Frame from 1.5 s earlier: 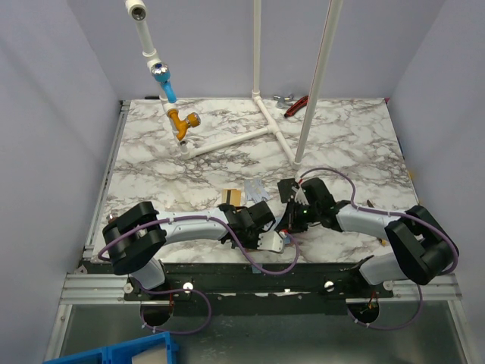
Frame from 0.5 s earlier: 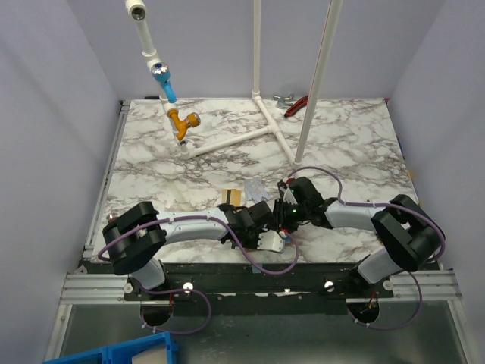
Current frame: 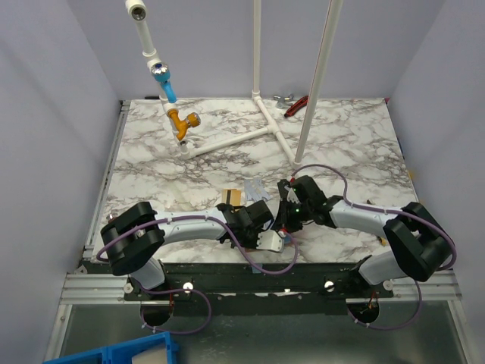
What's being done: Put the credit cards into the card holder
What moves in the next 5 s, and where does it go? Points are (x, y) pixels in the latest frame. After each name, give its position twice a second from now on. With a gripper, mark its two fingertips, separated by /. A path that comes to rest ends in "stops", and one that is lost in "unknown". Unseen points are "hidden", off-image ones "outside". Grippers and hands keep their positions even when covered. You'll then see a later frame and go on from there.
robot's left gripper: (243, 240)/(243, 241) (243, 240)/(243, 241) (243, 240)/(243, 240) (243, 239)/(243, 239) (238, 226)/(238, 226) (258, 195)/(258, 196) (275, 185)/(276, 186) (280, 194)/(281, 195) (282, 191)/(282, 193) stops
robot's right gripper: (271, 232)/(272, 232) (269, 233)/(269, 233) (265, 234)/(265, 234) (268, 234)/(268, 234) (270, 229)/(270, 229) (296, 181)/(301, 184) (297, 185)/(303, 189) (298, 184)/(303, 188) (297, 185)/(302, 189) (301, 187)/(301, 187) (299, 190)/(299, 190)

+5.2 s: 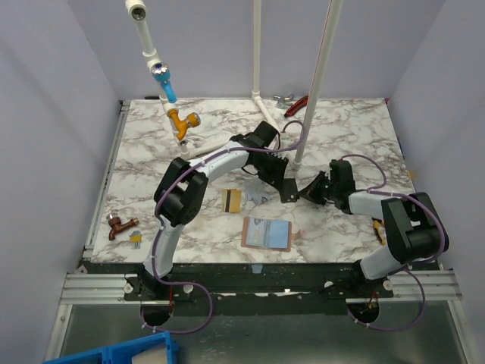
black credit card: (288, 189) (288, 188) (289, 188) (289, 187) (290, 185) (291, 183) (291, 182) (290, 182) (291, 181) (293, 178) (292, 171)
robot's right gripper: (299, 193)/(299, 193) (299, 193)/(299, 193) (298, 193)/(298, 193) (298, 193)/(298, 193) (298, 193)/(298, 193) (298, 192)/(298, 192) (296, 191)/(296, 191) (295, 189)/(301, 193) (297, 190)/(301, 195) (294, 184)/(295, 186) (291, 176)/(291, 176)

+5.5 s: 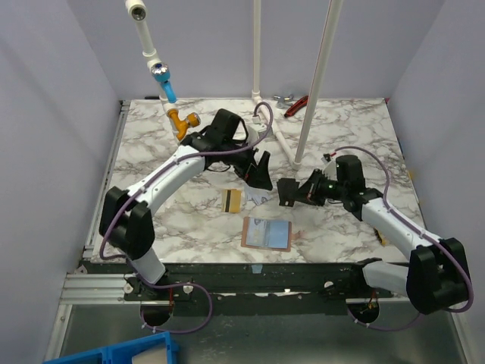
black credit card: (287, 194) (290, 205) (292, 216) (298, 229) (300, 234) (298, 231) (294, 235) (293, 237) (293, 237) (290, 238) (287, 241)
robot's left gripper: (260, 174)/(272, 187) (238, 136)/(252, 165) (228, 176)/(243, 194) (240, 210)/(257, 222) (241, 217)/(258, 227) (243, 210)/(259, 220) (242, 208)/(253, 222) (238, 205)/(248, 221) (238, 205)/(247, 222) stops
robot's right gripper: (290, 197)/(290, 197) (287, 218)/(287, 218) (292, 218)/(292, 218) (299, 233)/(299, 233) (302, 241)/(302, 241) (299, 231)/(299, 231) (292, 238)/(292, 238) (295, 240)/(295, 240) (294, 240)/(294, 240) (290, 241)/(290, 241) (287, 244)/(287, 244)

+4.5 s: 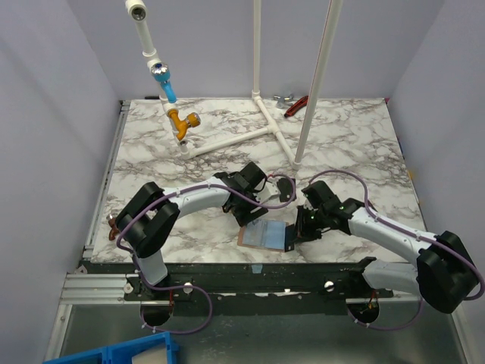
black credit card: (289, 238) (287, 241) (283, 241) (272, 234) (268, 232) (265, 231) (264, 231) (267, 238) hidden hidden hidden
robot's left gripper: (238, 207)/(246, 223) (238, 206)/(245, 223) (238, 207)/(244, 223) (239, 206)/(245, 222) (231, 204)/(234, 223) (235, 215)/(232, 233) (239, 228)/(238, 236) (240, 233)/(239, 240) (243, 234)/(242, 243) (238, 230)/(237, 240) (236, 234)/(235, 241)
robot's right gripper: (290, 241)/(290, 241) (287, 244)/(287, 244) (286, 247)/(286, 247) (273, 237)/(273, 237) (267, 236)/(267, 236) (263, 234)/(263, 234) (265, 231)/(265, 231) (270, 241)/(270, 241) (268, 227)/(268, 227) (268, 231)/(268, 231) (266, 234)/(266, 234)

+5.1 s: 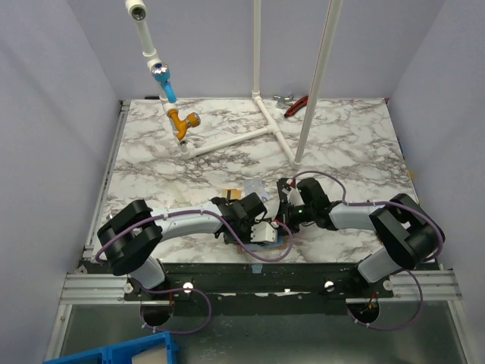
robot's right gripper: (266, 234)/(266, 234) (268, 233)/(268, 233) (267, 234)/(267, 234) (267, 235)/(267, 235) (265, 237)/(265, 237) (267, 241)/(267, 241) (267, 242)/(267, 242) (264, 242)/(264, 242) (262, 240)/(262, 240) (256, 239)/(256, 239) (257, 233)/(265, 234)

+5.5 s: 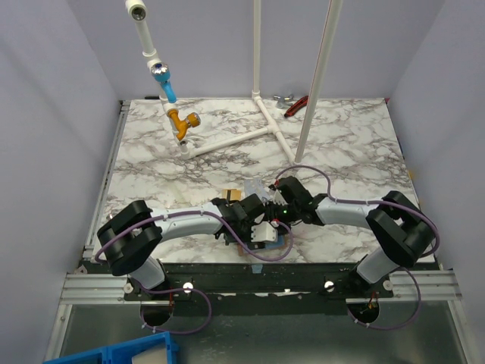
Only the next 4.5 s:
robot's left gripper: (236, 238)/(236, 239) (238, 238)/(238, 239) (238, 238)/(238, 239) (239, 237)/(239, 238) (240, 236)/(240, 237) (244, 220)/(244, 223) (234, 196)/(236, 202) (244, 182)/(247, 188) (253, 175)/(255, 180) (252, 180)/(255, 186)
robot's right gripper: (258, 236)/(262, 236) (260, 235)/(262, 235) (260, 236)/(262, 236) (261, 233)/(266, 234) (266, 236)/(266, 236) (268, 231)/(269, 232) (271, 195)/(278, 197) (265, 186)/(273, 188) (269, 195)/(271, 196) (270, 194)/(271, 195)

